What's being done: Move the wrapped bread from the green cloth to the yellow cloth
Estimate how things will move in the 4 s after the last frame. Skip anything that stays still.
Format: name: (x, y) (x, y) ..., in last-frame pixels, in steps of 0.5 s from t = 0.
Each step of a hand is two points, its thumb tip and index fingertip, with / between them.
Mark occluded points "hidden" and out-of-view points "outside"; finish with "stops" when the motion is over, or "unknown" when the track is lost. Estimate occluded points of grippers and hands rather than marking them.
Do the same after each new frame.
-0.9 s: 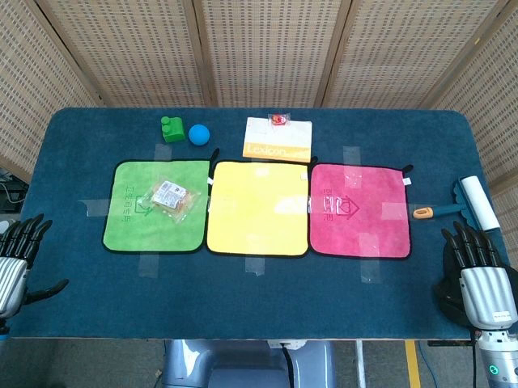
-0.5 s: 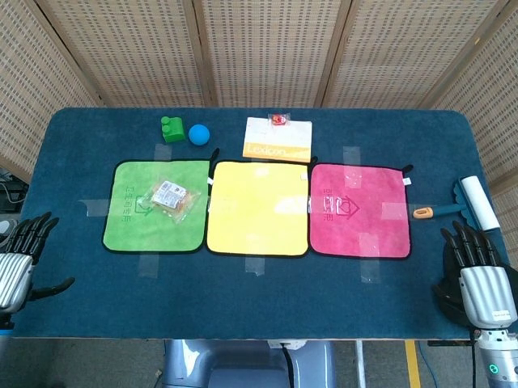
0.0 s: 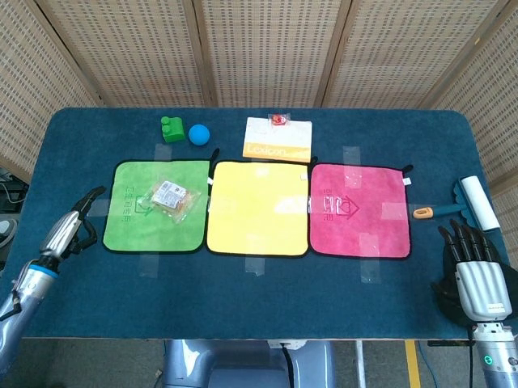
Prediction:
wrapped bread: (171, 199) (171, 199) (174, 199) (210, 204) (236, 209) (254, 213) stops
left hand: (85, 221)/(104, 188) (110, 202)/(126, 176) (136, 198)/(149, 174) (176, 205)/(190, 183) (204, 209)/(219, 188) (224, 212)/(240, 190) (185, 210)/(186, 172) (122, 231)/(107, 178) (62, 263)/(36, 203)
right hand: (432, 284)/(439, 227) (433, 281)/(441, 225) (434, 280)/(443, 224) (439, 280)/(447, 222) (442, 280)/(452, 221) (445, 278)/(455, 221) (443, 280)/(452, 222) stops

